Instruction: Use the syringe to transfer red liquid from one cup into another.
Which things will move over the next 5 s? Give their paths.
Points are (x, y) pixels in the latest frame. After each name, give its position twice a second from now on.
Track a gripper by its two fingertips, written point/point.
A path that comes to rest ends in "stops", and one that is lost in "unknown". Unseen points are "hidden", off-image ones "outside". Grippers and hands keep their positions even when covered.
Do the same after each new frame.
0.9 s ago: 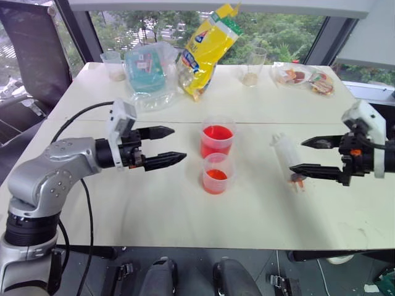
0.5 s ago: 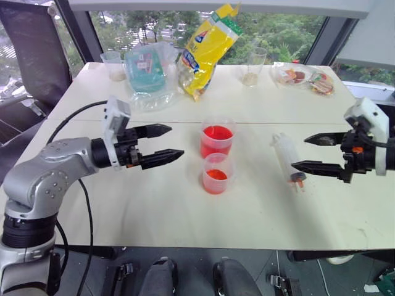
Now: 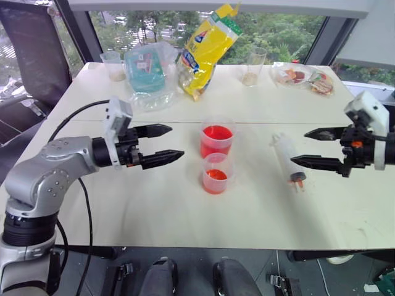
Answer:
large clear plastic syringe: (289, 160) (289, 160) (289, 160) (293, 160) (251, 79) (229, 94) (223, 107) (219, 111) (216, 113) (216, 112) (216, 109)
left gripper: (173, 128)/(185, 152) (176, 130)/(188, 155) (180, 132)/(192, 157) (180, 132)/(193, 157) (175, 121)/(188, 145) (177, 92)/(189, 116) (194, 77)/(205, 95) (211, 79)/(218, 90) (221, 81)/(227, 86) (221, 78)/(226, 83) (221, 73)/(226, 77)
right gripper: (303, 135)/(290, 159) (299, 138)/(283, 156) (295, 141)/(275, 152) (290, 144)/(277, 152) (252, 60)/(236, 69) (236, 80)/(217, 84) (230, 94)/(211, 97) (224, 98)/(207, 102) (222, 101)/(204, 106) stops

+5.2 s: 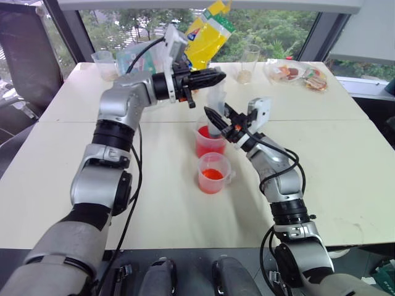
large clear plastic syringe: (216, 108) (218, 100) (221, 96) (219, 116) (217, 129) (218, 130) (216, 131) (212, 134) (216, 131) (231, 122) (279, 120)
left gripper: (221, 71)/(226, 75) (206, 68)/(216, 80) (191, 66)/(206, 85) (195, 67)/(209, 87) (203, 68)/(215, 86) (217, 72)/(225, 85) (217, 84)/(221, 88) (212, 92)/(216, 98) (208, 92)/(213, 107) (186, 94)/(198, 118) (188, 111)/(199, 134)
right gripper: (221, 102)/(204, 107) (223, 93)/(206, 98) (225, 88)/(208, 94) (223, 106)/(206, 115) (220, 119)/(204, 129) (221, 120)/(205, 130) (218, 121)/(202, 131) (215, 119)/(198, 130) (219, 116)/(203, 126) (233, 106)/(217, 115) (278, 106)/(265, 110)

